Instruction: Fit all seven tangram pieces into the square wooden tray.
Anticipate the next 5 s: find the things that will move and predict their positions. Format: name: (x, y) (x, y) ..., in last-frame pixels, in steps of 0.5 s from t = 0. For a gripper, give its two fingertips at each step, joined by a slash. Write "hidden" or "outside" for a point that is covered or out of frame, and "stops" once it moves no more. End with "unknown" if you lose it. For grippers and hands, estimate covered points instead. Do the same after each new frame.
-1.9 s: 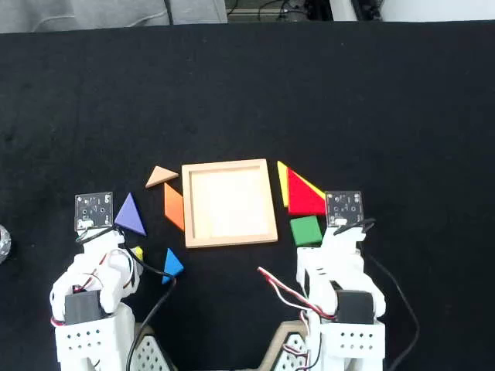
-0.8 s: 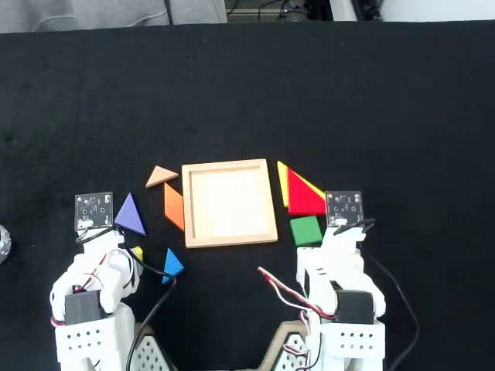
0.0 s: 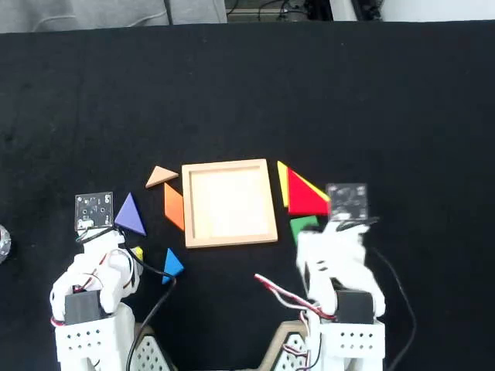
left gripper: (128, 249)/(138, 247) (139, 249)/(149, 249) (131, 222)/(145, 222) (119, 194)/(143, 194) (112, 177)/(144, 177) (118, 181)/(150, 180) (125, 185)/(155, 183) (128, 188)/(158, 185) stops
right gripper: (311, 226)/(322, 225) (344, 171)/(352, 172) (333, 165)/(341, 165) (320, 170)/(329, 170) (310, 186)/(319, 183) (306, 190)/(318, 184) (301, 195)/(316, 184) (298, 199)/(315, 184) (297, 202)/(316, 185) (295, 206)/(317, 185) (295, 207)/(317, 186)

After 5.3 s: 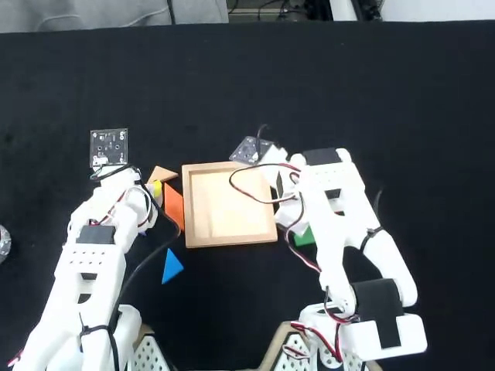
large red triangle: (305, 198) (305, 198) (305, 198) (305, 198) (304, 197) (304, 194) (305, 189) (276, 192) (235, 198) (223, 204) (223, 220)
left gripper: (128, 188)/(158, 185) (128, 188)/(158, 185) (128, 188)/(158, 185) (128, 188)/(158, 185) (128, 188)/(158, 185) (128, 188)/(158, 185) (128, 188)/(158, 185) (109, 199)/(138, 194) (84, 214)/(111, 207) stops
right gripper: (295, 207)/(317, 187) (297, 208)/(318, 188) (297, 208)/(318, 188) (297, 208)/(316, 190) (296, 207)/(311, 192) (296, 203)/(310, 189) (296, 199)/(311, 185) (272, 202)/(279, 185) (237, 209)/(233, 188) (228, 214)/(221, 194) (235, 221)/(221, 205)

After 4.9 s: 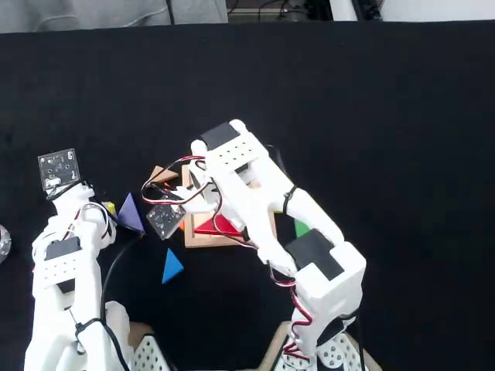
large red triangle: (224, 221) (220, 218) (219, 217) (218, 217) (218, 216) (214, 216) (210, 215) (209, 214) (208, 213) (205, 208) (202, 203)
right gripper: (235, 222)/(222, 206) (233, 220)/(219, 202) (234, 215)/(226, 198) (237, 209)/(237, 194) (239, 204)/(247, 189) (226, 195)/(235, 182) (210, 185)/(218, 173) (219, 210)/(225, 198) (224, 228)/(229, 216) (218, 219)/(223, 208) (213, 212)/(219, 200)

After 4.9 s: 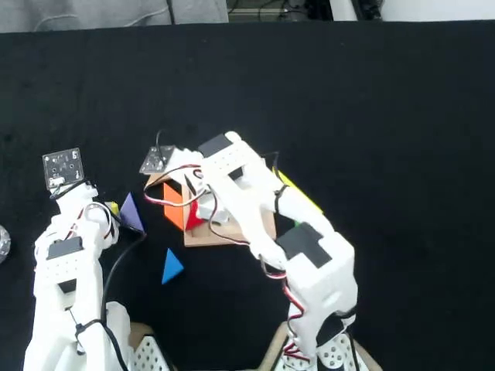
right gripper: (213, 213)/(219, 201) (212, 210)/(217, 198) (212, 204)/(217, 192) (242, 190)/(250, 177) (283, 182)/(297, 167) (280, 194)/(298, 176) (277, 206)/(298, 184) (276, 207)/(300, 185) (276, 205)/(301, 184) (275, 203)/(300, 184) (274, 201)/(298, 183)

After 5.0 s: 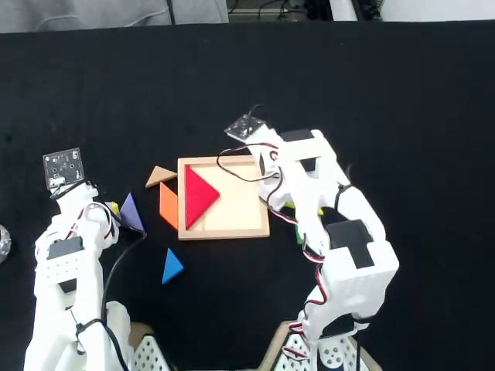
large yellow triangle: (292, 195) (292, 195) (287, 188) (261, 196) (238, 205) (228, 207) (222, 208) (222, 208) (223, 207) (222, 209) (221, 213)
right gripper: (274, 201)/(298, 183) (275, 199)/(294, 183) (273, 190)/(291, 176) (247, 197)/(267, 187) (225, 205)/(247, 202) (216, 207)/(239, 210) (215, 207)/(238, 211) (226, 203)/(247, 202) (238, 199)/(257, 192) (243, 200)/(260, 190) (245, 203)/(260, 192)

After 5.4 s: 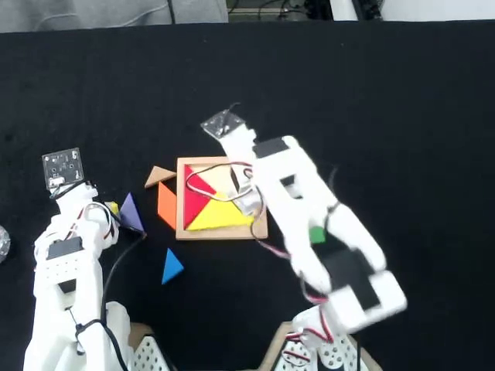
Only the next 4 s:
left gripper: (88, 211)/(115, 204) (88, 211)/(115, 204) (88, 211)/(115, 204) (88, 211)/(115, 204) (86, 213)/(113, 206) (107, 204)/(134, 200) (129, 195)/(154, 195) (150, 185)/(175, 190) (145, 186)/(174, 188)
right gripper: (246, 206)/(259, 193) (237, 202)/(249, 191) (231, 205)/(243, 194) (234, 197)/(245, 186) (244, 192)/(257, 184) (260, 190)/(274, 183) (276, 187)/(290, 182) (292, 184)/(307, 181) (292, 184)/(307, 181)

